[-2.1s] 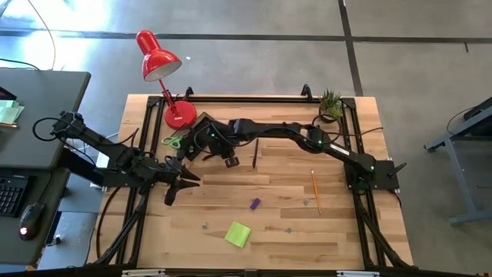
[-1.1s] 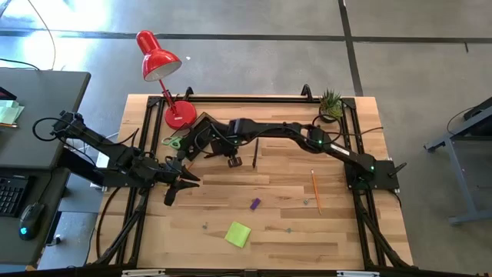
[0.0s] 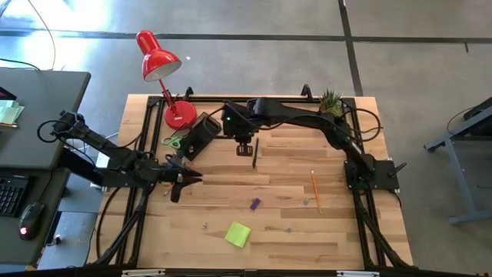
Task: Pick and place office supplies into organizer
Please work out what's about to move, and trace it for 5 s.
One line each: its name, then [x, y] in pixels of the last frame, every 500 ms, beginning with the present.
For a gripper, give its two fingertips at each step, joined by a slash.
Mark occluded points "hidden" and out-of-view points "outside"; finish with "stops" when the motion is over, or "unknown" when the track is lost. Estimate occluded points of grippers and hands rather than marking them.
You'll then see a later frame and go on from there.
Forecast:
dark red pen: [224, 138] [224, 138] [229, 143] [245, 142] [233, 146] [232, 149] [233, 152] [234, 154] [232, 154] [216, 144] [185, 132]
robot's left gripper: [202, 176]/[202, 180] [201, 180]/[201, 184] [198, 175]/[199, 178] [207, 154]/[208, 158] [225, 149]/[226, 153] [226, 147]/[228, 156] [227, 146]/[229, 156] [236, 151]/[238, 158] [237, 155]/[238, 156] [220, 139]/[221, 140] [187, 122]/[188, 123]
robot's right gripper: [237, 140]/[237, 139] [234, 141]/[234, 140] [238, 139]/[238, 138] [246, 145]/[246, 144] [235, 151]/[235, 150] [235, 153]/[235, 152] [235, 155]/[235, 154] [235, 157]/[235, 156] stops

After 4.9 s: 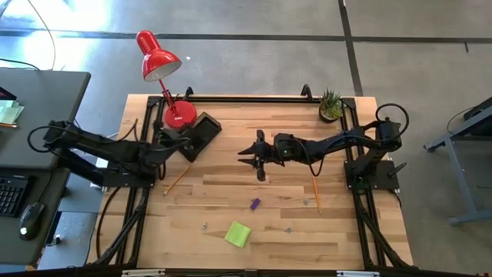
dark red pen: [186, 133] [179, 125] [176, 121] [177, 124] [178, 125] hidden hidden hidden hidden hidden hidden
black pen: [255, 153] [255, 153] [255, 153] [255, 153] [255, 153] hidden hidden hidden hidden [229, 147] [219, 141]
robot's left gripper: [191, 124]/[192, 125] [181, 118]/[181, 118] [183, 118]/[185, 119] [184, 119]/[189, 122] [194, 124]/[197, 129] [197, 133]/[199, 137] [199, 134]/[200, 137] [199, 134]/[200, 137] [199, 135]/[200, 138] [199, 135]/[200, 138] [196, 140]/[197, 143]
robot's right gripper: [238, 160]/[238, 155] [238, 160]/[238, 155] [238, 160]/[238, 155] [238, 160]/[238, 155] [239, 160]/[239, 155] [247, 160]/[246, 155] [255, 155]/[252, 152] [258, 158]/[255, 156] [256, 161]/[254, 160] [237, 156]/[237, 156] [214, 143]/[214, 142]

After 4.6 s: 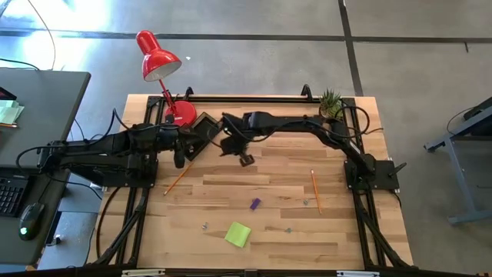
black pen: [229, 147] [217, 140] [205, 133] [195, 128] [195, 131] [195, 133] [186, 130] [178, 124] [176, 123] [175, 125] hidden
robot's left gripper: [199, 136]/[200, 139] [195, 140]/[196, 144] [193, 132]/[196, 142] [197, 131]/[199, 142] [199, 132]/[199, 136] [200, 134]/[201, 136] [197, 133]/[197, 134] [181, 120]/[182, 121] [178, 119]/[180, 120] [178, 119]/[182, 123] [189, 127]/[191, 131]
robot's right gripper: [230, 155]/[229, 154] [212, 141]/[212, 141] [202, 141]/[201, 141] [195, 136]/[195, 135] [197, 136]/[197, 135] [199, 138]/[199, 138] [206, 137]/[205, 130] [224, 149]/[223, 141] [222, 161]/[221, 155] [222, 161]/[221, 155] [245, 156]/[244, 150]

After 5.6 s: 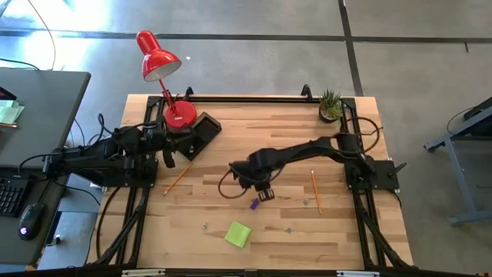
purple eraser: [255, 204] hidden hidden hidden hidden hidden [201, 152] [202, 150] [220, 155] stops
robot's left gripper: [191, 134]/[192, 137] [191, 133]/[191, 137] [191, 133]/[192, 138] [192, 135]/[192, 139] [192, 135]/[192, 139] [191, 135]/[192, 139] [191, 135]/[192, 139] [195, 147]/[195, 151] [213, 156]/[213, 160] [220, 157]/[219, 162] [220, 154]/[220, 163]
robot's right gripper: [259, 186]/[258, 181] [254, 203]/[251, 200] [255, 208]/[250, 201] [257, 206]/[254, 202] [255, 204]/[253, 201] [222, 176]/[220, 173] [203, 153]/[202, 150] [212, 149]/[211, 146] [227, 158]/[226, 155] stops

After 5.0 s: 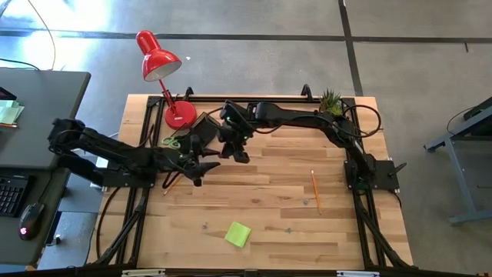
purple eraser: [219, 155] [219, 155] [219, 153] [214, 133] [211, 125] hidden hidden hidden hidden hidden hidden
robot's left gripper: [220, 154]/[220, 163] [222, 156]/[222, 158] [220, 154]/[220, 154] [208, 137]/[208, 138] [196, 144]/[196, 144] [190, 138]/[191, 140] [192, 136]/[196, 142] [205, 148]/[207, 154] [211, 156]/[212, 163] [220, 159]/[220, 165] [218, 159]/[219, 166]
robot's right gripper: [224, 158]/[223, 155] [223, 158]/[222, 155] [225, 156]/[224, 153] [239, 154]/[238, 148] [246, 165]/[246, 159] [244, 175]/[243, 168] [251, 179]/[250, 173] [262, 181]/[262, 174] [284, 192]/[284, 186] [303, 205]/[302, 200] [306, 204]/[304, 197]

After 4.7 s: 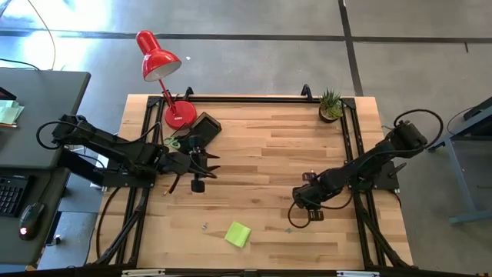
small blue pushpin: hidden hidden hidden hidden hidden [225, 162] [220, 154] [216, 149] [215, 146] [214, 139] [213, 132]
robot's left gripper: [220, 159]/[220, 165] [217, 159]/[217, 166] [217, 159]/[217, 166] [217, 159]/[218, 166] [218, 155]/[218, 162] [207, 143]/[209, 150] [208, 147]/[208, 154] [211, 149]/[211, 155] [208, 137]/[210, 143] [195, 133]/[200, 138] [213, 140]/[217, 146]
robot's right gripper: [305, 205]/[304, 199] [307, 205]/[305, 198] [305, 203]/[304, 200] [284, 195]/[283, 191] [250, 175]/[250, 171] [229, 161]/[228, 157] [219, 155]/[219, 151] [216, 152]/[216, 149] [218, 147]/[216, 145] [214, 133]/[213, 130] [215, 134]/[214, 132]

